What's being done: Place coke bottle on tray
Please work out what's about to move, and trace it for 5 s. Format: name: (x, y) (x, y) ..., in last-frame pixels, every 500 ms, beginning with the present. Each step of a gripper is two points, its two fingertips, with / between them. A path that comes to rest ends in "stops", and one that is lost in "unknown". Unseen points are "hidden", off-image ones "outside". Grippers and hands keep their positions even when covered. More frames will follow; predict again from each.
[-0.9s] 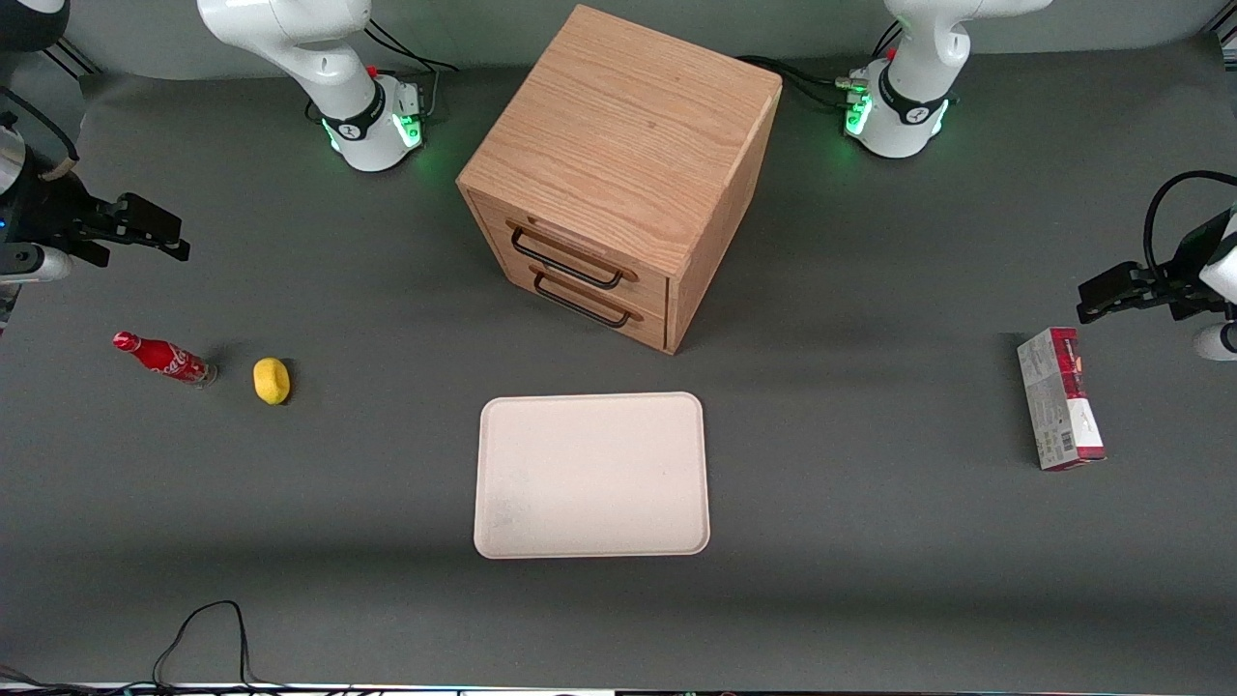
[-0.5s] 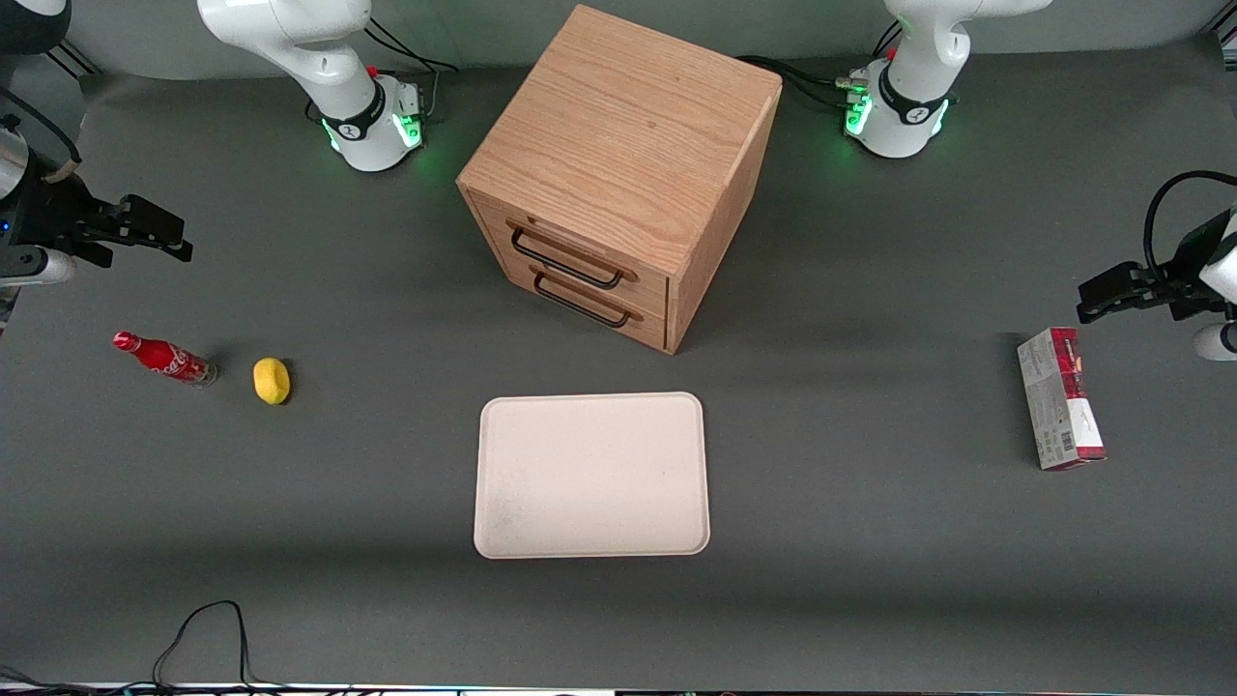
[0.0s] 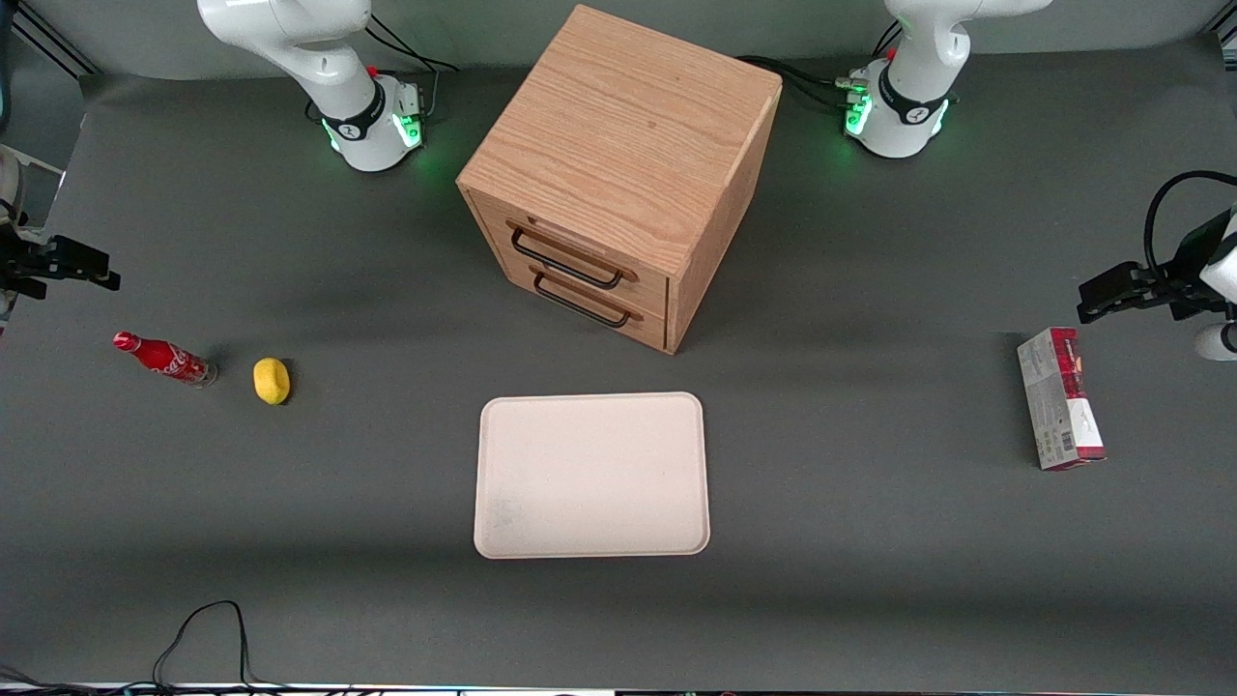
red coke bottle: (168, 360) (168, 360) (168, 360) (168, 360) (167, 361) (160, 377) (158, 375) (270, 393) (378, 413) (443, 456) (505, 498)
left gripper: (118, 288)/(112, 273) (122, 311)/(119, 295) (149, 332)/(151, 317) (148, 341)/(151, 328) (146, 350)/(150, 338) (135, 363)/(139, 352) (128, 360)/(132, 346) (251, 384)/(259, 367) (369, 410)/(380, 390) (440, 457)/(447, 435) (506, 501)/(511, 478)

